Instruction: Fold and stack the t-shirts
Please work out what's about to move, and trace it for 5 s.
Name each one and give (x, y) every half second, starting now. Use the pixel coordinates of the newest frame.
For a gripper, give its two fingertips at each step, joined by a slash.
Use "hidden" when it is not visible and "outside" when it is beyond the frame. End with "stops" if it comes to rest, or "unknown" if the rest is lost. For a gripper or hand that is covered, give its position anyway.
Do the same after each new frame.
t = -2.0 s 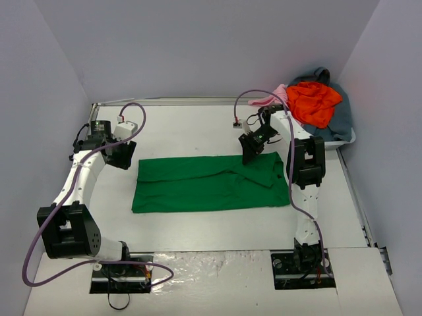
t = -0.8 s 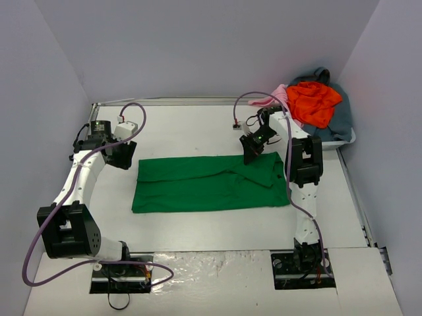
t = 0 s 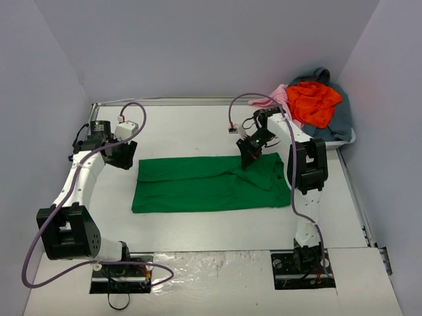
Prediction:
green t-shirt: (212, 184) (212, 184) (212, 184) (212, 184) (212, 184) (212, 184) (212, 184) (212, 183) (211, 182) (205, 174) (191, 164)
left gripper: (127, 169)/(131, 165) (127, 169)/(132, 165) (128, 170)/(133, 167) (129, 171)/(133, 167) (129, 171)/(133, 167) (133, 168)/(139, 164) (140, 166)/(147, 163) (143, 166)/(149, 163) (136, 163)/(142, 160) (114, 163)/(117, 161) (111, 163)/(115, 161)
right gripper: (242, 169)/(245, 169) (239, 174)/(242, 174) (235, 182)/(238, 181) (233, 191)/(236, 191) (232, 194)/(236, 193) (249, 188)/(254, 186) (265, 183)/(271, 180) (267, 184)/(272, 181) (266, 183)/(270, 180) (257, 162)/(261, 159) (235, 131)/(239, 129)

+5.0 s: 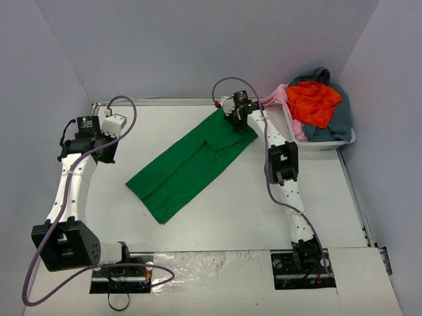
green t-shirt: (191, 164) (184, 164) (180, 165) (180, 165) (180, 165) (180, 165) (181, 164) (186, 164) (192, 162) (197, 158) (200, 155)
left gripper: (111, 163)/(115, 161) (111, 163)/(115, 161) (111, 162)/(114, 161) (108, 160)/(112, 159) (95, 175)/(99, 173) (92, 180)/(96, 178) (93, 180)/(97, 178) (94, 180)/(98, 178) (97, 180)/(101, 178) (99, 179)/(103, 177) (101, 179)/(105, 177)
right gripper: (236, 130)/(240, 129) (226, 133)/(230, 131) (217, 132)/(222, 132) (209, 126)/(215, 128) (180, 186)/(187, 183) (172, 204)/(179, 201) (177, 205)/(183, 202) (189, 204)/(194, 201) (203, 199)/(207, 195) (213, 192)/(217, 189) (220, 186)/(224, 184)

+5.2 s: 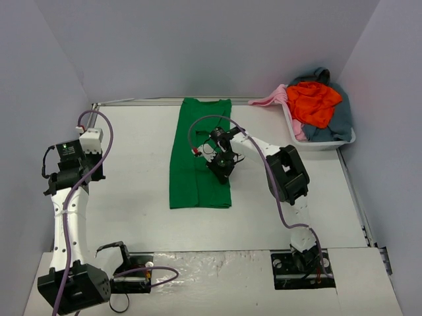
green t-shirt: (201, 155) (203, 158) (204, 158) (204, 158) (204, 156) (207, 152) stops
left gripper: (102, 179)/(105, 177) (103, 179)/(107, 177) (104, 179)/(108, 177) (105, 179)/(109, 177) (106, 178)/(110, 176) (107, 175)/(111, 173) (109, 172)/(113, 170) (125, 176)/(129, 174) (154, 188)/(159, 184) (180, 200)/(188, 195) (185, 206)/(193, 200)
right gripper: (222, 184)/(226, 182) (223, 195)/(227, 192) (222, 174)/(227, 170) (223, 162)/(227, 159) (223, 161)/(227, 159) (224, 155)/(228, 152) (224, 150)/(229, 148) (235, 157)/(241, 154) (257, 171)/(264, 168) (271, 182)/(281, 179) (271, 182)/(280, 179)

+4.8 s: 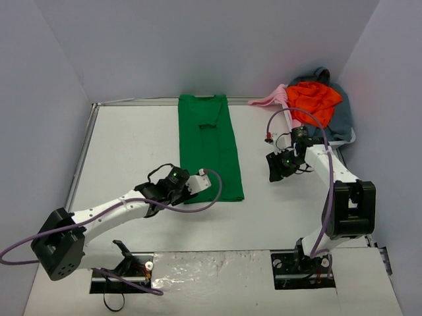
left gripper: (185, 201)/(193, 196) (185, 212)/(192, 205) (186, 212)/(190, 204) (186, 210)/(189, 203) (185, 206)/(187, 202) (177, 204)/(179, 201) (171, 203)/(175, 200) stops
right gripper: (270, 182)/(280, 179) (272, 182)/(281, 179) (272, 183)/(281, 180) (272, 183)/(282, 180) (272, 183)/(282, 180) (265, 180)/(276, 179) (252, 187)/(265, 187) (236, 202)/(251, 204) (228, 204)/(243, 205) (226, 206)/(240, 207) (230, 203)/(236, 203)

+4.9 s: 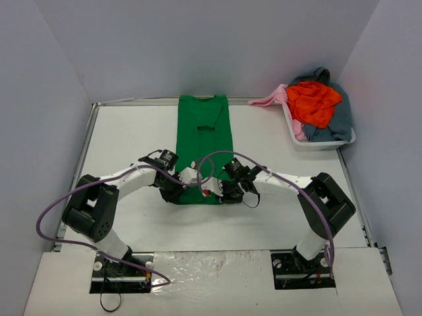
green t-shirt: (205, 151) (206, 153) (206, 157) (206, 163) (206, 168) (206, 167) (206, 164) (206, 159) (206, 155) stops
left gripper: (172, 201)/(176, 200) (172, 202)/(176, 201) (170, 206)/(174, 205) (170, 213)/(174, 212) (171, 218)/(174, 217) (172, 213)/(176, 212) (174, 198)/(177, 197) (175, 178)/(178, 176) (177, 162)/(180, 161) (177, 159)/(180, 157) (172, 169)/(179, 165)
right gripper: (229, 203)/(236, 203) (232, 204)/(238, 204) (233, 208)/(237, 208) (234, 214)/(238, 213) (234, 217)/(238, 216) (233, 211)/(238, 210) (231, 195)/(236, 193) (229, 174)/(234, 173) (228, 163)/(233, 161) (227, 160)/(235, 157) (229, 168)/(239, 164)

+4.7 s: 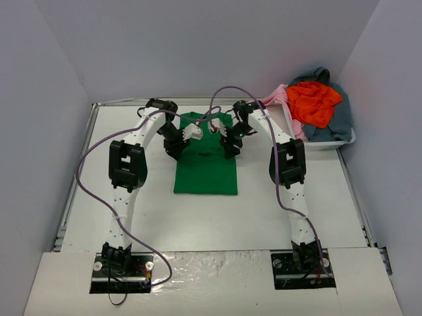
left gripper: (175, 160)/(180, 156) (170, 177)/(178, 173) (165, 193)/(176, 191) (166, 196)/(177, 193) (167, 197)/(178, 193) (168, 199)/(179, 195) (168, 197)/(177, 193) (168, 196)/(176, 192) (169, 196)/(176, 194) (170, 197)/(177, 196) (173, 196)/(178, 196)
right gripper: (227, 158)/(237, 155) (231, 176)/(241, 171) (234, 194)/(246, 188) (234, 198)/(247, 191) (233, 199)/(246, 191) (234, 199)/(246, 191) (234, 198)/(246, 191) (233, 196)/(244, 190) (233, 197)/(244, 193) (233, 197)/(244, 195) (233, 192)/(245, 195)

